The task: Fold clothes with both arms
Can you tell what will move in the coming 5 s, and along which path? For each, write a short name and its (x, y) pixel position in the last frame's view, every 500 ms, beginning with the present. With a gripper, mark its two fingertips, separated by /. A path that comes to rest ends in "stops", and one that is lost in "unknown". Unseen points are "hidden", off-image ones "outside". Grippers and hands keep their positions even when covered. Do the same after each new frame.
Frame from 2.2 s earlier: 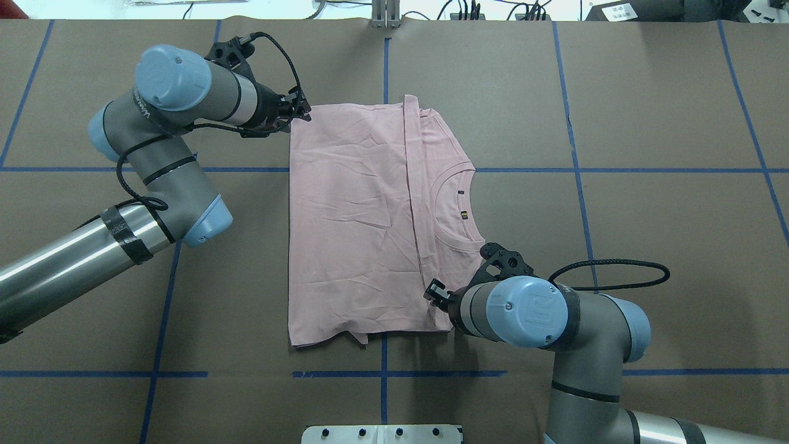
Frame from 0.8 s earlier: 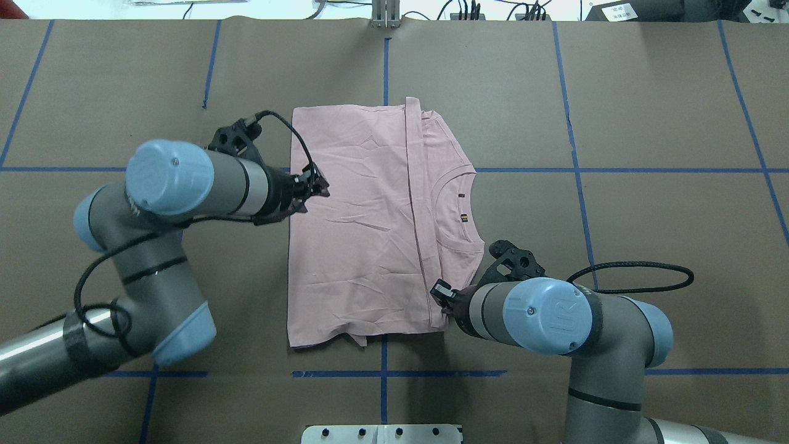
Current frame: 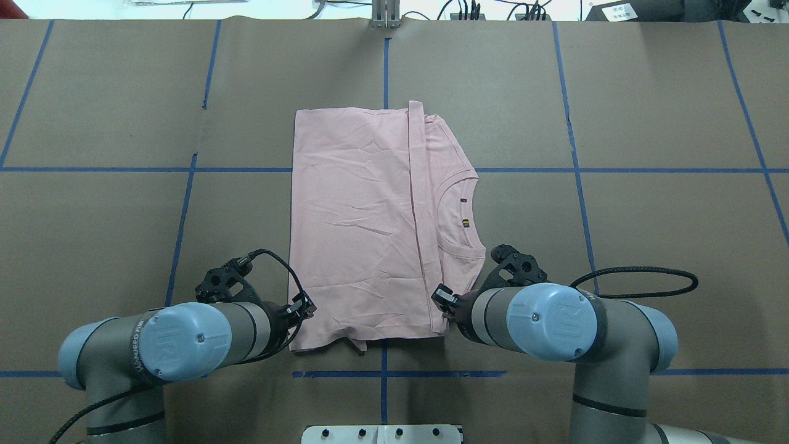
pink T-shirt: (378, 226) (378, 226) (378, 227) (381, 247) (390, 264) (388, 225) (390, 210) stops
robot's left gripper: (288, 329)/(310, 312) (284, 344)/(307, 327) (294, 340)/(298, 338) (306, 357)/(307, 357) (299, 361)/(300, 360) (303, 231)/(303, 230) (298, 166)/(299, 166) (296, 142)/(301, 140) (277, 112)/(294, 105) (230, 119)/(247, 114) (74, 93)/(93, 97)
robot's right gripper: (447, 313)/(448, 314) (447, 313)/(448, 314) (446, 313)/(447, 314) (455, 331)/(456, 332) (470, 344)/(471, 345) (447, 203)/(448, 205) (440, 148)/(441, 149) (433, 127)/(440, 135) (450, 72)/(478, 100) (507, 72)/(542, 96) (650, 73)/(691, 83)

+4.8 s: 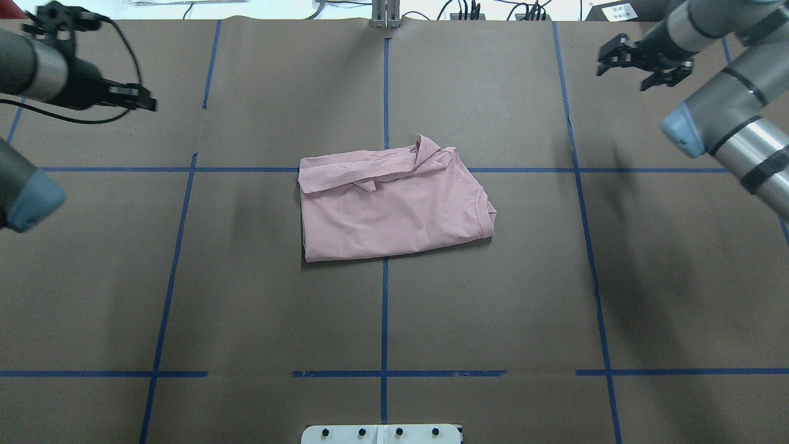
robot's left gripper: (142, 106)/(161, 107) outside outside outside outside outside outside outside outside outside outside
robot's right gripper: (593, 74)/(633, 88) (740, 73)/(783, 77) outside outside outside outside outside stops

